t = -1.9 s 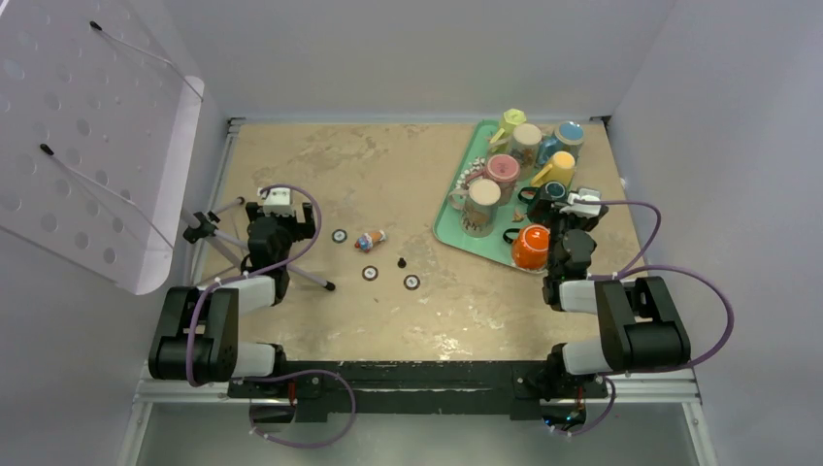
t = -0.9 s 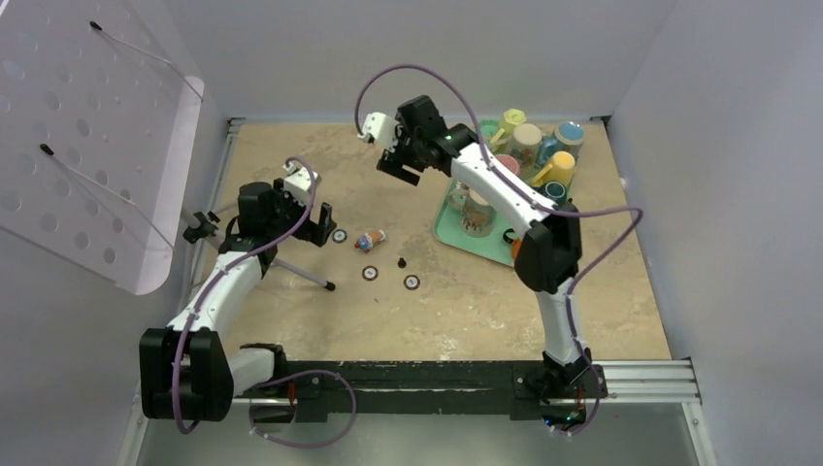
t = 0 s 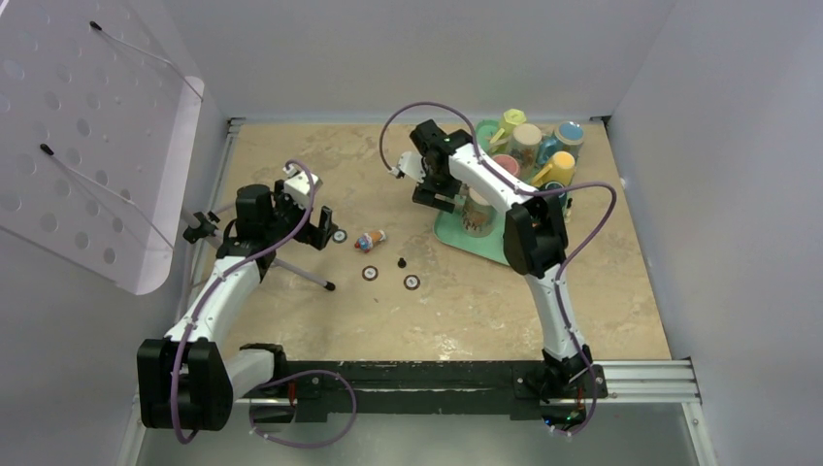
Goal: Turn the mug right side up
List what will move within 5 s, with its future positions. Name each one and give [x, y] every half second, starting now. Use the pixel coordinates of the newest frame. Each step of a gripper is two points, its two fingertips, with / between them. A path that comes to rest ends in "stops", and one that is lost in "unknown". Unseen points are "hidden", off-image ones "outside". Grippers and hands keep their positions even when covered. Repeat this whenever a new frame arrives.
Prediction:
beige patterned mug: [478, 207] [478, 207] [476, 204] [457, 189] [421, 202] [412, 198] [385, 181] [370, 179] stops
robot's left gripper: [307, 208]/[336, 226] [307, 209]/[336, 226] [309, 211]/[337, 229] [343, 201]/[360, 229] [384, 177]/[396, 199] [398, 205]/[399, 205] [374, 177]/[375, 178] [366, 179]/[366, 180] [358, 159]/[370, 181] [337, 150]/[355, 176] [341, 169]/[357, 193]
robot's right gripper: [451, 210]/[459, 181] [456, 207]/[462, 190] [457, 200]/[458, 196] [449, 153]/[454, 148] [420, 173]/[424, 169] [411, 171]/[416, 167] [423, 162]/[460, 152] [446, 153]/[479, 129] [455, 191]/[468, 159] [465, 191]/[472, 160] [482, 180]/[483, 177]

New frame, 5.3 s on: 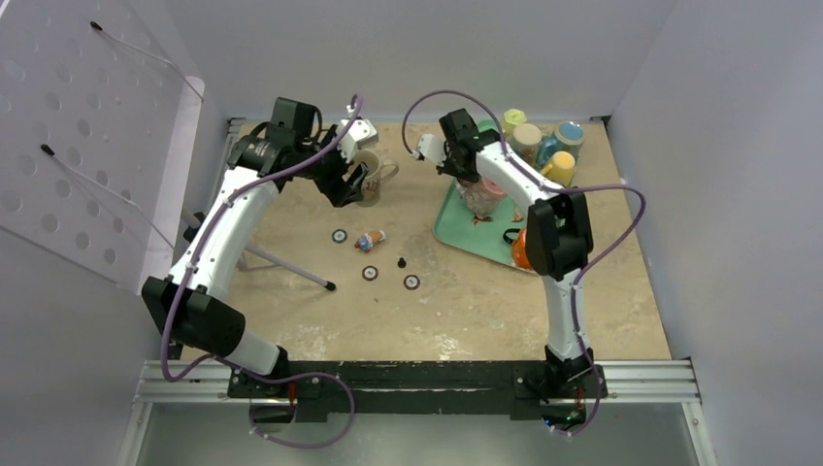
pink mug: [482, 193] [449, 185] [424, 186] [402, 181] [330, 189] [302, 197] stops
orange mug: [531, 247] [531, 247] [531, 247] [531, 247] [531, 247] [531, 247] [531, 247] [531, 247] [531, 247] [530, 246] [499, 223]
robot's left gripper: [348, 173]/[363, 197] [373, 172]/[385, 202] [406, 179]/[409, 200] [402, 194]/[404, 196] [325, 199]/[327, 201] [307, 206]/[309, 209] [306, 209]/[308, 210] [296, 190]/[310, 204] [305, 187]/[320, 205] [310, 196]/[325, 214] [320, 199]/[334, 218]
robot's right gripper: [470, 174]/[471, 170] [464, 136]/[469, 132] [428, 156]/[432, 152] [416, 157]/[448, 136] [461, 161]/[501, 153] [487, 172]/[528, 169] [484, 199]/[521, 185] [484, 228]/[510, 206] [496, 242]/[516, 217] [511, 238]/[517, 231] [493, 214]/[495, 212]

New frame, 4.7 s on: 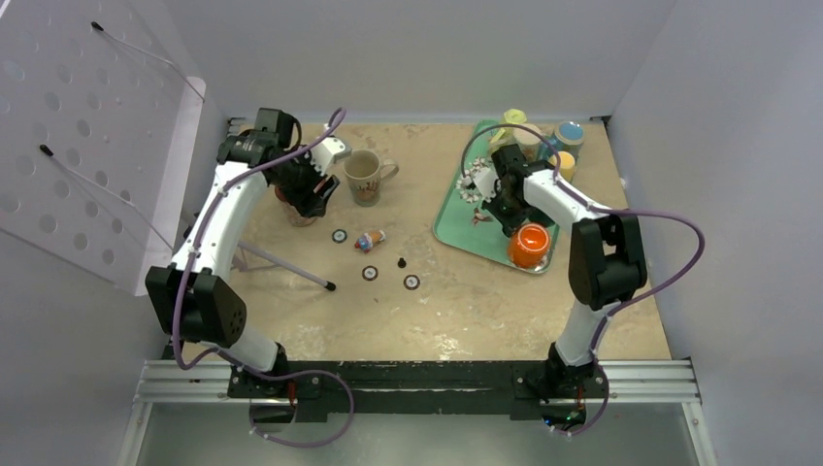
orange mug: [529, 245] [471, 203] [408, 207] [399, 203] [407, 207] stops
dark green mug: [547, 202] hidden [547, 202] [546, 203] [543, 205] [543, 205] [543, 205] [543, 205] [542, 206] [539, 209] [526, 212]
robot's left gripper: [310, 195]/[325, 213] [343, 200]/[357, 226] [386, 201]/[392, 218] [398, 214]/[399, 216] [411, 218]/[412, 220] [406, 223]/[407, 226] [404, 223]/[408, 235] [388, 199]/[394, 222] [377, 223]/[383, 245] stops
robot's right gripper: [510, 231]/[512, 229] [464, 182]/[467, 180] [409, 182]/[411, 179] [403, 177]/[433, 161] [528, 155]/[568, 165] [534, 167]/[568, 186] [517, 172]/[553, 184] [518, 171]/[552, 157] [519, 194]/[538, 173] [522, 202]/[528, 194] [512, 199]/[515, 196]

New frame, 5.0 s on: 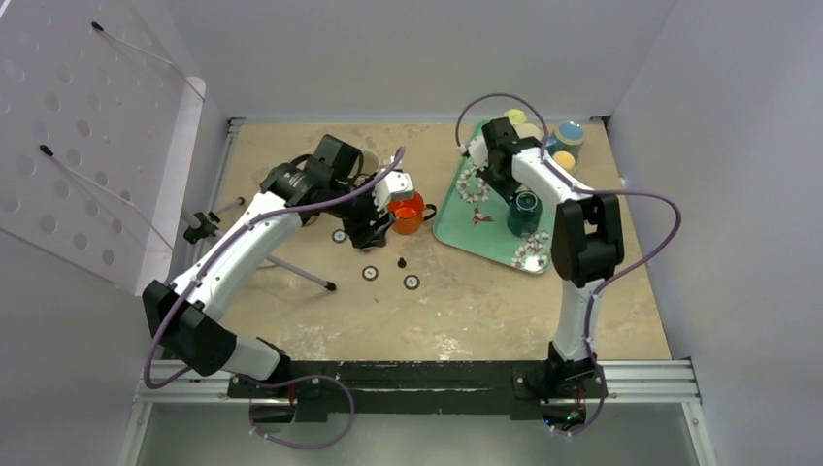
dark green mug: [525, 212] [484, 187] [470, 196] [462, 197] [388, 221] [337, 246] stops
robot's left gripper: [378, 220]/[385, 243] [389, 201]/[400, 225] [437, 191]/[443, 204] [452, 207]/[452, 208] [389, 231]/[391, 233] [335, 260]/[337, 263] [335, 256]/[339, 263] [338, 231]/[347, 250] [342, 235]/[350, 255] [344, 236]/[351, 256] [349, 234]/[357, 254]
robot's right gripper: [507, 195]/[509, 192] [478, 155]/[482, 153] [474, 163]/[477, 160] [463, 166]/[466, 162] [469, 165]/[507, 153] [484, 175]/[524, 170] [522, 164]/[563, 169] [534, 159]/[557, 175] [537, 171]/[553, 186] [543, 178]/[544, 180] [543, 186]/[547, 188]

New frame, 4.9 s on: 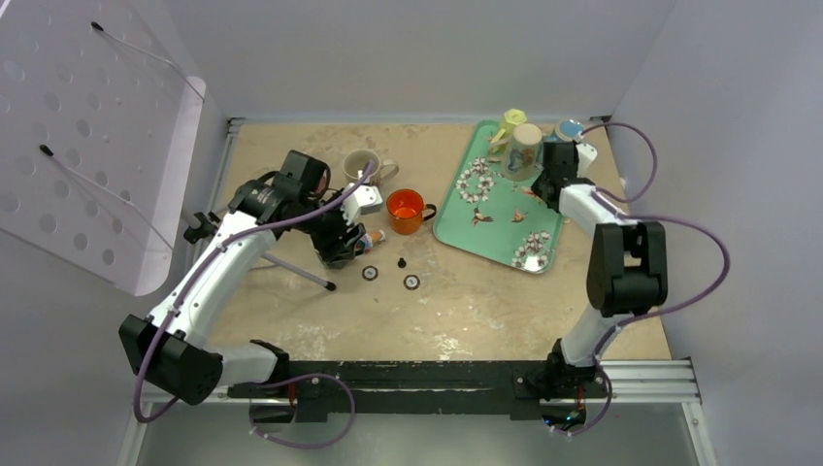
yellow mug: hidden [514, 158] [458, 155] [425, 170] [403, 199] [358, 283] stops
tall cream mug with blue pattern: [523, 148] [523, 148] [523, 148] [523, 148] [523, 148] [523, 148] [523, 148] [523, 148] [524, 148] [532, 152] [545, 160]
robot's left gripper: [347, 236]/[354, 256] [382, 205]/[394, 225] [416, 179]/[421, 187] [418, 180]/[418, 181] [404, 216]/[406, 218] [354, 300]/[354, 303] [353, 303]/[353, 306] [359, 283]/[359, 306] [351, 268]/[352, 294] stops
robot's right gripper: [543, 188]/[546, 190] [495, 180]/[498, 180] [450, 181]/[453, 179] [422, 195]/[424, 193] [447, 187]/[482, 179] [488, 184]/[528, 188] [497, 177]/[536, 185] [515, 120]/[550, 127] [468, 133]/[494, 111] [485, 171]/[506, 146] [498, 187]/[516, 161]

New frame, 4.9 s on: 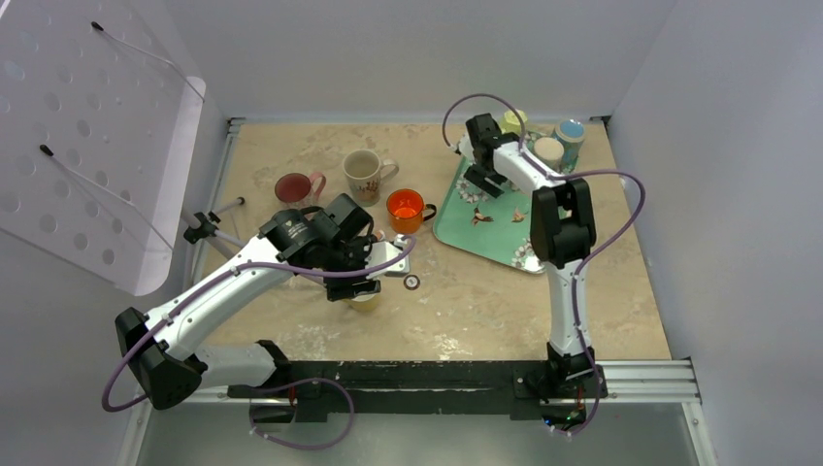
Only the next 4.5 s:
tall cream mug with blue pattern: [545, 160] [546, 159] [547, 158] [543, 158] [538, 155] [514, 146] [505, 146] [480, 153] [470, 145] [464, 143]
robot's left gripper: [352, 270]/[353, 296] [354, 268]/[355, 295] [352, 266]/[355, 294] [351, 268]/[353, 296] [352, 269]/[354, 297] [401, 211]/[412, 240] [426, 191]/[439, 231] [422, 145]/[439, 191] [432, 162]/[440, 210] [436, 129]/[450, 171]
robot's right gripper: [502, 190]/[519, 163] [495, 126]/[531, 129] [506, 175]/[521, 194] [520, 174]/[532, 189] [517, 183]/[522, 186] [490, 156]/[495, 156] [492, 151]/[495, 153] [470, 143]/[471, 147] [467, 130]/[467, 134] [455, 131]/[455, 134]

